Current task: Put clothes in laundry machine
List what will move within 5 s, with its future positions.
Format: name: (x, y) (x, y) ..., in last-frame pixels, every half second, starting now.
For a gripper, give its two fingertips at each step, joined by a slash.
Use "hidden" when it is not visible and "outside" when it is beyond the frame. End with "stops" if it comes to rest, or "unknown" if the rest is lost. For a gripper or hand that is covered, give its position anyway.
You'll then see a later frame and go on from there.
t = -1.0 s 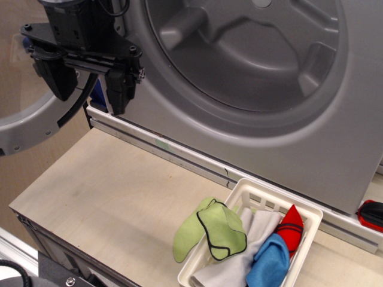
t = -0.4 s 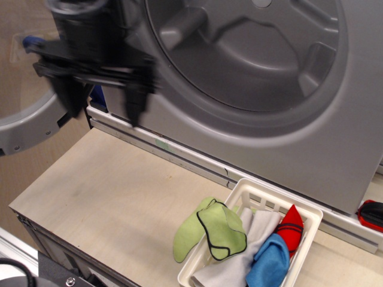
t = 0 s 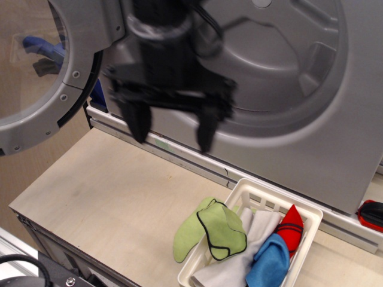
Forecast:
green cloth with black trim: (222, 230) (223, 230) (224, 230) (225, 230) (227, 229) (227, 232) (223, 232) (218, 200) (164, 130) (168, 99) (194, 87)
light gray cloth: (238, 254) (238, 254) (238, 254) (238, 254) (237, 258) (237, 265) (235, 268) (227, 238) (168, 168) (174, 130) (203, 115)
blue cloth: (269, 263) (269, 263) (269, 263) (269, 263) (268, 265) (268, 269) (266, 272) (265, 245) (206, 169) (209, 128) (234, 112)
red cloth with black stripes: (289, 232) (289, 232) (289, 232) (289, 232) (288, 235) (285, 241) (279, 243) (280, 202) (234, 122) (228, 90) (250, 74)
white plastic laundry basket: (251, 246) (251, 246) (251, 246) (251, 246) (252, 246) (250, 247) (238, 249) (239, 248) stops
black robot gripper: (141, 142)/(205, 151) (168, 174)/(229, 184) (195, 207)/(254, 217) (223, 240)/(279, 250) (230, 252)/(283, 265) (239, 256)/(277, 269) (248, 251)/(264, 258) (246, 211)/(264, 217) (194, 139)/(209, 144) (195, 102)/(210, 107) (220, 87)/(234, 91)

